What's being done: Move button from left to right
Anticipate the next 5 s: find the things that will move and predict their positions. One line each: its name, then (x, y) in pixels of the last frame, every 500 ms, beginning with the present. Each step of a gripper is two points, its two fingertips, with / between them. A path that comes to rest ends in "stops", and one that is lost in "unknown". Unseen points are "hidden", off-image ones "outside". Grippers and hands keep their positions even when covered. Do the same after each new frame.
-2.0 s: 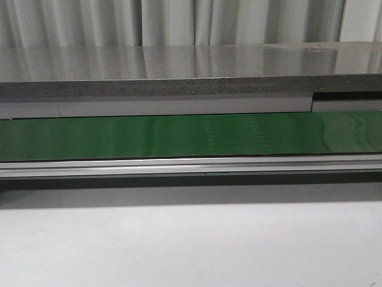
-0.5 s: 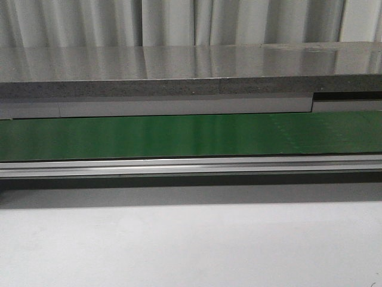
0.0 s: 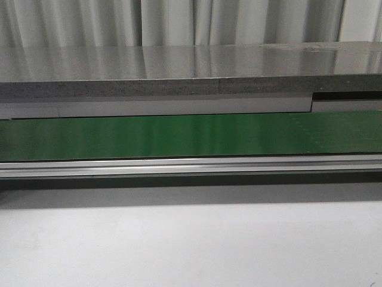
black push button with yellow cap: hidden hidden hidden (11, 128) (31, 131) (57, 130) (85, 130) (115, 129) (143, 129) (171, 128) (199, 128)

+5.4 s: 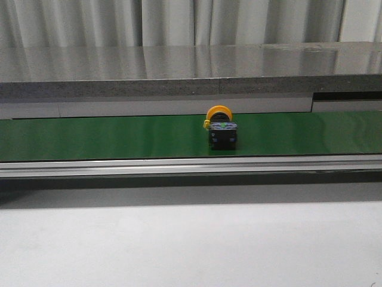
black push button with yellow cap: (221, 127) (250, 127) (278, 126) (301, 125) (316, 108) hidden hidden hidden hidden hidden hidden
robot's right gripper: outside (353, 62)/outside (303, 93)/(346, 96) (292, 122)/(333, 123) (297, 128)/(322, 128) outside outside outside outside outside outside

